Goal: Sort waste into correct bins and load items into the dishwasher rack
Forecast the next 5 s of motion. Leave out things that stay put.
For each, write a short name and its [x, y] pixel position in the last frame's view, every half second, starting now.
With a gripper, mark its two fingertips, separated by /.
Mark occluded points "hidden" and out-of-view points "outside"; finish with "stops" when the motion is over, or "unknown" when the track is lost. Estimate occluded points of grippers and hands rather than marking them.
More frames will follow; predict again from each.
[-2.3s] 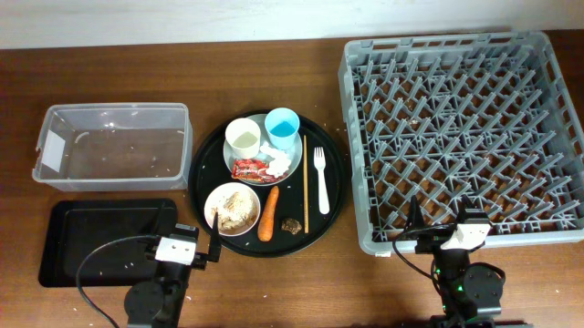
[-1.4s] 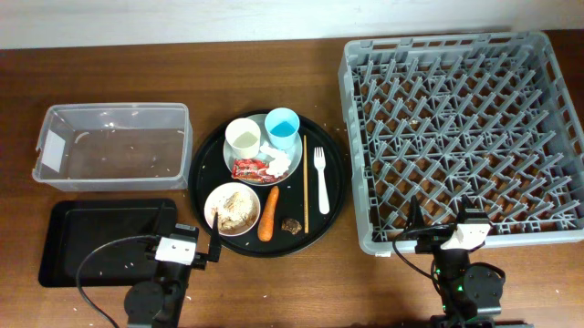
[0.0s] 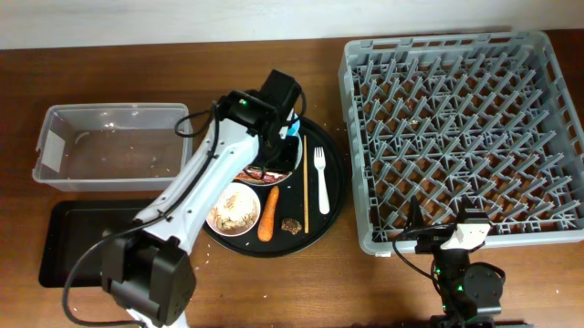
red wrapper: [256, 170] hidden hidden [256, 170] [256, 170] [256, 170] hidden hidden hidden [248, 169] [244, 168]
robot's left gripper: [272, 165]/[286, 166] [272, 167]/[294, 169] [273, 164]/[291, 165] [272, 153]/[272, 153] [104, 140]/[104, 140] [85, 135]/[87, 133] [232, 168]/[258, 167] [257, 168]/[279, 176] [260, 173]/[281, 183] [262, 170]/[277, 177] [258, 167]/[277, 176]

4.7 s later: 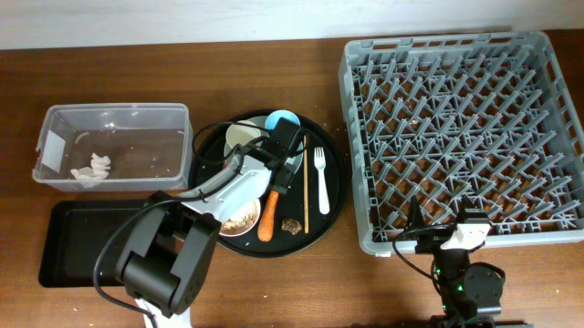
red wrapper: [248, 169] [241, 168] hidden hidden hidden hidden [143, 153] stops
robot's left gripper: [257, 166]/[281, 176] [262, 171]/[271, 176] [257, 141]/[257, 141] [124, 105]/[124, 105] [149, 132]/[203, 128] [202, 201]/[230, 197] [256, 204]/[269, 203] [258, 202]/[272, 202] [255, 206]/[267, 206] [255, 210]/[264, 210] [254, 207]/[257, 207]

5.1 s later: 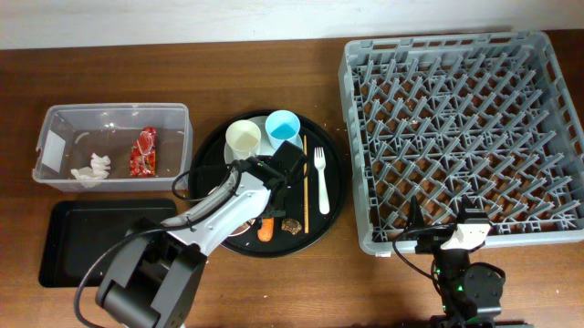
pale pink bowl: [232, 209] [222, 208] [142, 220] [106, 231] [108, 217] [103, 204] [88, 212] [88, 213] [131, 201] [200, 192] [220, 201]
rice and food scraps: [234, 211] hidden [142, 223] [105, 241] [108, 247] [118, 244] [120, 240] stops
robot's left gripper: [253, 207]/[257, 207] [249, 208]/[249, 208] [152, 191]/[152, 191] [117, 210]/[117, 210] [113, 203]/[113, 203] [115, 196]/[115, 196] [83, 209]/[83, 209] [83, 209]/[83, 209] [99, 194]/[99, 194] [244, 192]/[244, 192] [237, 197]/[253, 197]

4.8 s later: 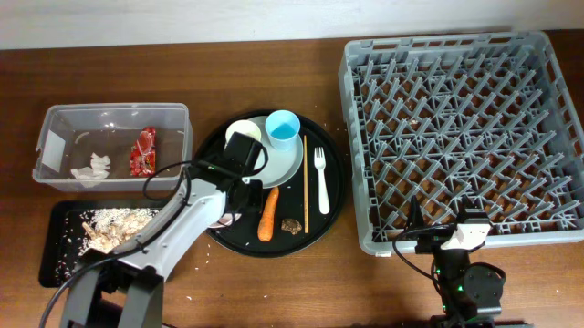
orange carrot: [268, 214] [268, 214] [268, 214] [268, 214] [170, 209] [111, 242] [99, 272] stops
robot's left gripper: [243, 201]/[244, 201] [237, 194]/[255, 195] [263, 217]/[278, 220] [265, 218]/[275, 220] [212, 191]/[223, 189] [99, 274]/[102, 262] [98, 275]/[103, 254] [211, 188]/[238, 180] [278, 206]/[309, 215] [280, 223]/[303, 229] [287, 225]/[296, 228]

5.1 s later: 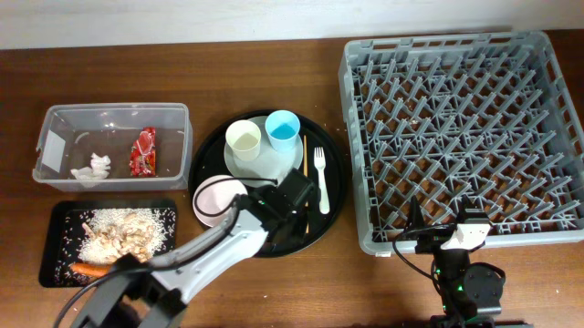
white cup: [243, 138] [243, 138] [243, 138] [243, 138] [243, 138] [241, 139] [241, 141] [268, 146] [291, 150] [294, 148] [297, 146]
robot's left gripper: [285, 226]/[294, 228] [120, 212]/[129, 205] [89, 250]/[107, 228] [209, 205]/[233, 201] [211, 158]/[242, 149] [225, 150]/[239, 145] [207, 135]/[207, 135] [233, 130]/[233, 130] [275, 134]/[275, 134] [290, 139]/[290, 139] [290, 139]/[290, 139]
robot's right gripper: [415, 197]/[462, 197] [414, 197]/[462, 197] [414, 197]/[462, 197] [415, 197]/[462, 197] [415, 197]/[462, 197] [414, 197]/[462, 197] [414, 197]/[462, 197] [385, 219]/[421, 199] [349, 192]/[352, 162] [321, 187]/[317, 150] [313, 182]/[311, 147]

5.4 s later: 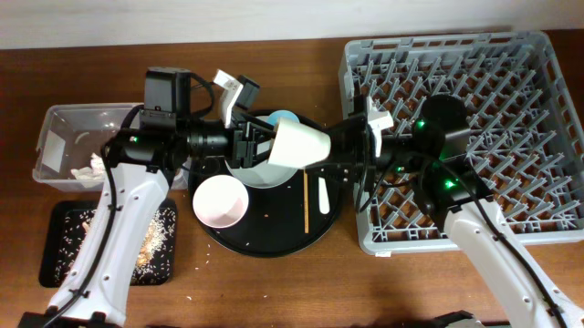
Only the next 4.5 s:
white cup: [299, 145] [356, 161] [394, 173] [400, 182] [390, 190] [382, 192] stops
blue cup: [282, 129] [282, 129] [282, 129] [282, 129] [282, 129] [282, 130] [273, 128] [248, 119] [266, 127] [283, 134]
robot's left gripper: [280, 132]/[289, 142] [235, 132]/[257, 138] [233, 135]/[256, 141] [233, 138]/[255, 143] [231, 138]/[257, 144] [237, 112]/[267, 117] [269, 133]/[275, 133] [220, 110]/[220, 110] [277, 130]/[277, 130] [277, 124]/[277, 124]
robot's right gripper: [308, 166]/[309, 143] [409, 135]/[431, 136] [390, 171]/[412, 169] [400, 186]/[423, 184] [386, 194]/[412, 191] [373, 170]/[418, 166] [373, 172]/[418, 168] [336, 170]/[362, 159] [308, 162]/[314, 143] [302, 154]/[304, 137]

